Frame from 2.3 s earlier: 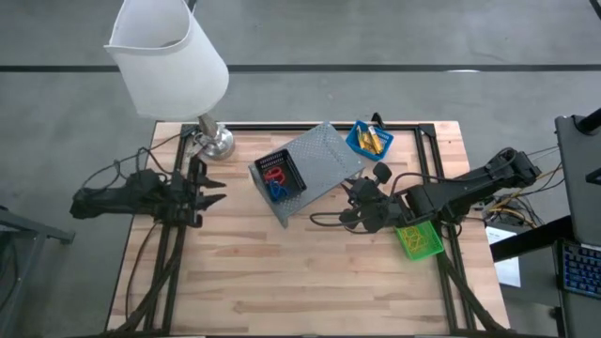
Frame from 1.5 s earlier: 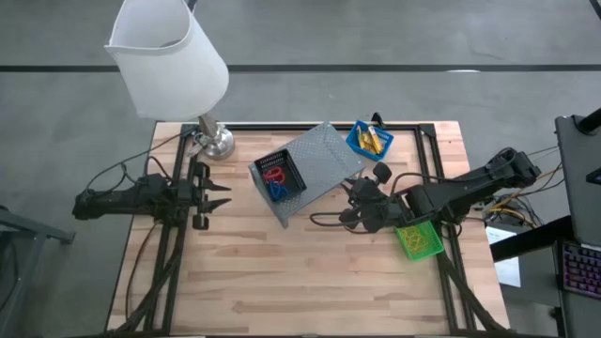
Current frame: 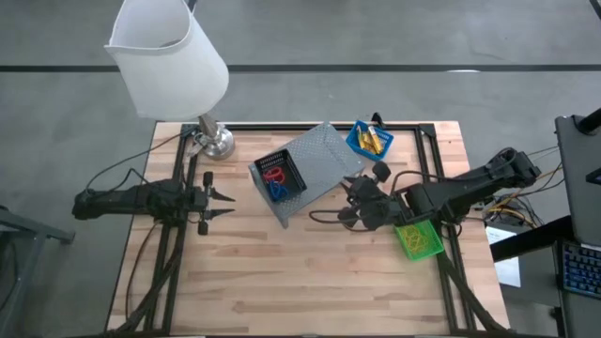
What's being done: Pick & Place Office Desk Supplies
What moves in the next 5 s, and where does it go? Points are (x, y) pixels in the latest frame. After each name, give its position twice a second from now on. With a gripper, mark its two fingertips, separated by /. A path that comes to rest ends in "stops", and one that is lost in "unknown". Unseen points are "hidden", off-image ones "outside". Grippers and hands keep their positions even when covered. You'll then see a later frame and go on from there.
robot's right gripper: (340, 182)/(343, 179) (350, 178)/(353, 174) (389, 149)/(393, 148) (407, 139)/(413, 140) (384, 141)/(389, 143) (383, 142)/(392, 146) (382, 145)/(390, 150) (384, 150)/(392, 154) (385, 150)/(391, 153) (387, 151)/(388, 151) (387, 150)/(387, 150)

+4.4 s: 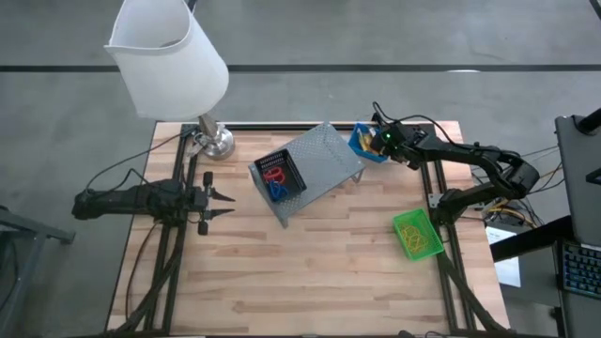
blue basket with glue sticks: (371, 143) (370, 142) (371, 137) (373, 124) (368, 123) (356, 133) (345, 145) (345, 151) (342, 150) (336, 152) (329, 155)
robot's right gripper: (387, 151)/(388, 152) (387, 151)/(387, 151) (386, 145)/(386, 145) (388, 133)/(388, 133) (386, 133)/(386, 133) (377, 138)/(378, 138) (364, 133)/(364, 133) (351, 133)/(351, 133) (339, 130)/(339, 130) (331, 131)/(331, 131) (322, 134)/(322, 134)

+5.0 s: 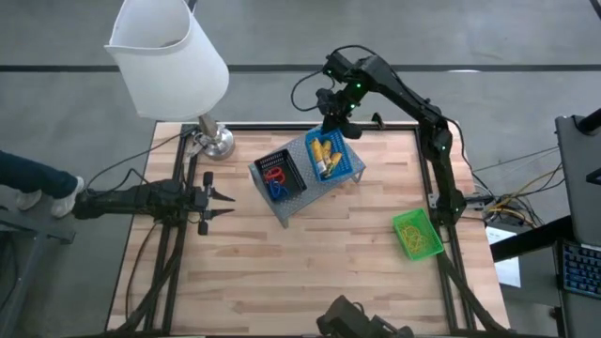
blue basket with glue sticks: (329, 155) (320, 158) stops
robot's right gripper: (322, 134)/(322, 134) (313, 137)/(313, 137) (311, 142)/(311, 142) (308, 139)/(307, 139) (309, 143)/(308, 143) (307, 143)/(305, 140) (308, 132)/(306, 127) (314, 130)/(311, 125) (325, 129)/(323, 123) (339, 135)/(337, 130) (338, 135)/(336, 132)

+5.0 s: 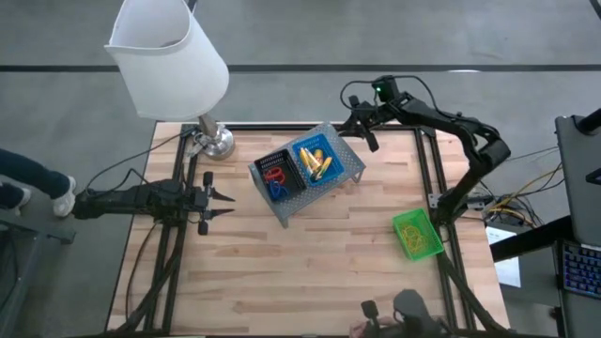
blue basket with glue sticks: (317, 161) (317, 161) (315, 162) (310, 165) stops
robot's right gripper: (338, 135)/(336, 132) (332, 139)/(330, 136) (325, 144)/(323, 141) (317, 147)/(316, 143) (314, 150)/(313, 147) (318, 132)/(318, 128) (341, 127)/(341, 124) (364, 154)/(366, 151) (394, 192)/(394, 189) (403, 209)/(403, 202) (404, 215)/(403, 207)

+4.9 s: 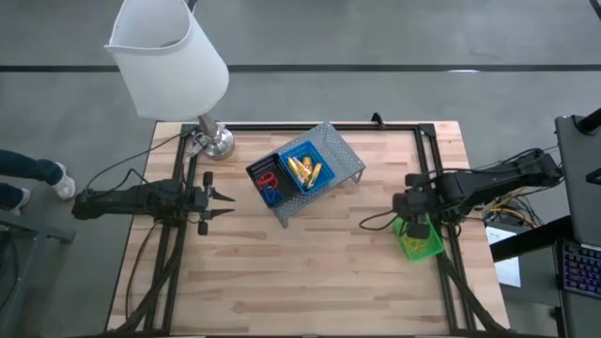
green basket with rubber bands: (418, 235) (418, 235) (418, 235) (418, 235) (418, 235) (418, 235) (419, 234) (418, 232) (412, 230) (406, 206) (392, 170)
robot's right gripper: (404, 215)/(404, 206) (405, 221)/(404, 213) (402, 220)/(402, 212) (402, 238)/(403, 231) (414, 263)/(416, 256) (420, 264)/(421, 255) (420, 261)/(420, 254) (417, 256)/(417, 256) (408, 253)/(408, 253) (403, 231)/(403, 230) (394, 199)/(394, 199)

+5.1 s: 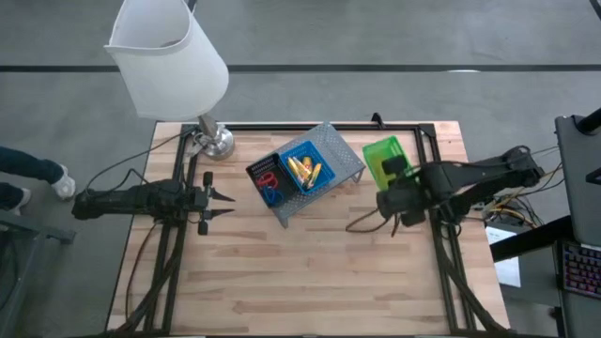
green basket with rubber bands: (389, 162) (367, 141) (350, 134) (341, 138) (336, 143) stops
robot's right gripper: (391, 190)/(391, 190) (373, 164)/(373, 164) (358, 154)/(358, 154) (346, 157)/(346, 157) (344, 166)/(343, 166) (343, 170)/(343, 170) (343, 171)/(343, 170) (343, 171)/(341, 168) (342, 172)/(339, 166) (343, 171)/(340, 165) (349, 178)/(347, 171)

